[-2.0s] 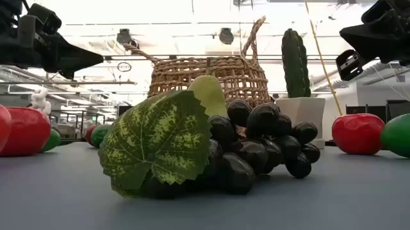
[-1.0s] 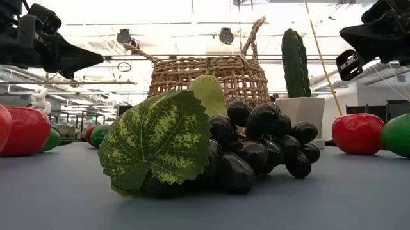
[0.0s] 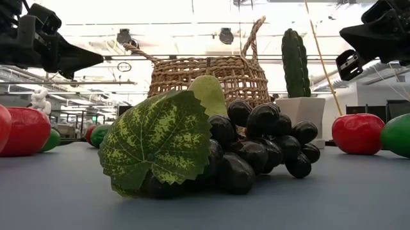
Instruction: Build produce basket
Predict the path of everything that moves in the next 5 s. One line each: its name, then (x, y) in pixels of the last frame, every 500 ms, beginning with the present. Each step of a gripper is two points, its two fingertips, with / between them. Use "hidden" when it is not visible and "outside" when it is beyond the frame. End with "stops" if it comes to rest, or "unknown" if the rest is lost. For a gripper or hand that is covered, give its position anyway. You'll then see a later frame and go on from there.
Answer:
robot's left gripper: (103, 59)/(102, 58) (103, 59)/(102, 58) (103, 59)/(102, 58) (103, 59)/(102, 58) (103, 59)/(102, 58) (103, 63)/(102, 62) (103, 40)/(102, 38) (112, 57)/(111, 54) (107, 93)/(117, 87) (105, 119)/(122, 115) (102, 136)/(119, 135)
robot's right gripper: (343, 40)/(343, 40) (343, 40)/(343, 40) (332, 45)/(332, 45) (332, 32)/(332, 32) (323, 43)/(323, 43) (309, 45)/(308, 50) (304, 52)/(305, 64) (297, 50)/(299, 61) (293, 74)/(301, 82) stops

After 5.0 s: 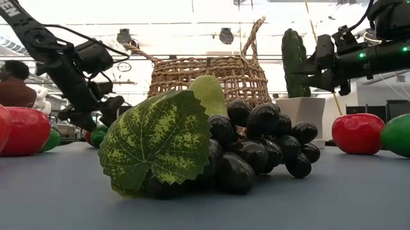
dark green lime: (103, 137) (101, 135) (113, 71) (161, 37) (208, 74) hidden hidden hidden hidden hidden hidden
robot's left gripper: (102, 136)/(119, 135) (103, 133)/(117, 130) (101, 66)/(116, 68) (171, 21)/(178, 13) (206, 72)/(214, 68) (202, 79)/(214, 75) (174, 24)/(184, 16) (135, 36)/(147, 34) (119, 74)/(135, 73) (132, 65)/(144, 60) (110, 64)/(126, 63)

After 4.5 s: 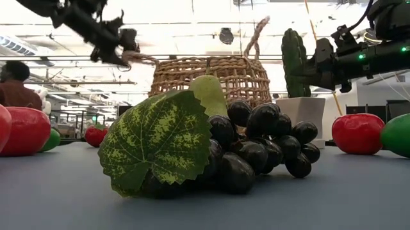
red tomato: (97, 136) (97, 136) (97, 136) (107, 110) (124, 66) (140, 22) (202, 42) hidden hidden hidden hidden
robot's left gripper: (132, 65)/(144, 60) (110, 64)/(126, 63) (98, 116)/(118, 114) (89, 128)/(114, 127) (95, 137)/(113, 137) (137, 34)/(147, 27) (207, 49)/(215, 40) (214, 97)/(224, 93) (188, 66)/(201, 61) (132, 44)/(140, 36) (66, 114)/(81, 116)

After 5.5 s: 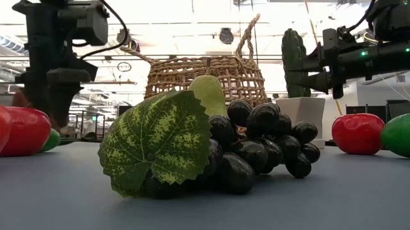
green lime: (44, 139) (59, 122) (74, 104) (155, 42) (197, 55) hidden hidden hidden hidden hidden hidden
red apple: (19, 132) (17, 132) (15, 132) (15, 132) (15, 132) (15, 132) (15, 132) (15, 132) (15, 132) (28, 132) (51, 131)
robot's left gripper: (47, 124)/(62, 127) (31, 139)/(44, 143) (74, 104)/(84, 105) (168, 14)/(173, 5) (200, 69)/(210, 65) (199, 80)/(212, 75) (184, 35)/(190, 19) (92, 49)/(90, 27) (13, 104)/(7, 106) (3, 147)/outside (23, 146)/(19, 150)
robot's right gripper: (290, 72)/(295, 83) (290, 73)/(295, 84) (290, 70)/(293, 84) (291, 51)/(290, 67) (290, 64)/(292, 79) (290, 64)/(292, 79) (291, 78)/(295, 89) (290, 74)/(294, 84) (291, 76)/(294, 87) (290, 71)/(293, 83) (289, 64)/(290, 77)

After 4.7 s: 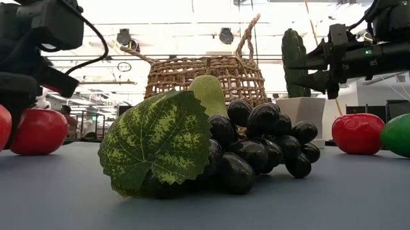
red apple: (37, 132) (61, 131) (84, 131) (109, 130) (124, 129) (126, 129) (104, 125) (97, 88) (160, 19) (201, 47) hidden
robot's left gripper: (8, 146)/(2, 151) (17, 146)/(12, 151) (58, 121)/(52, 123) (101, 128)/(101, 129) (116, 124)/(122, 124) (139, 133)/(149, 129) (119, 137)/(127, 134) (113, 92)/(121, 90) (173, 0)/outside (208, 59)/(222, 54) (202, 54)/(215, 48)
robot's right gripper: (289, 66)/(291, 79) (289, 63)/(290, 76) (289, 59)/(289, 74) (289, 59)/(290, 74) (289, 58)/(290, 74) (290, 57)/(289, 74) (290, 56)/(289, 74) (289, 55)/(289, 72) (289, 57)/(289, 74) (289, 65)/(291, 79) (289, 71)/(292, 83)

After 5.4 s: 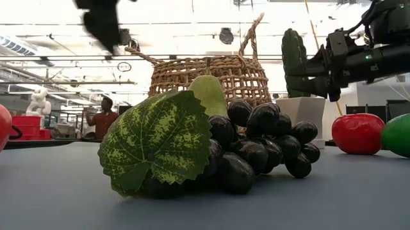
orange-red fruit: (0, 130) (0, 130) (1, 130) (25, 113) (142, 30) (184, 55) hidden hidden hidden hidden hidden
robot's left gripper: (118, 59)/(124, 48) (15, 106)/(14, 75) outside outside (155, 47)/(159, 31) (191, 53)/(205, 50) (193, 80)/(210, 77) (180, 34)/(194, 29) (132, 28)/(147, 20) (118, 65)/(132, 62) (123, 69)/(135, 59)
robot's right gripper: (289, 72)/(292, 85) (289, 69)/(292, 83) (291, 54)/(290, 75) (295, 45)/(290, 68) (295, 53)/(290, 69) (295, 54)/(290, 69) (292, 55)/(290, 71) (292, 55)/(290, 71) (291, 54)/(290, 70) (291, 52)/(290, 69) (303, 62)/(299, 83)

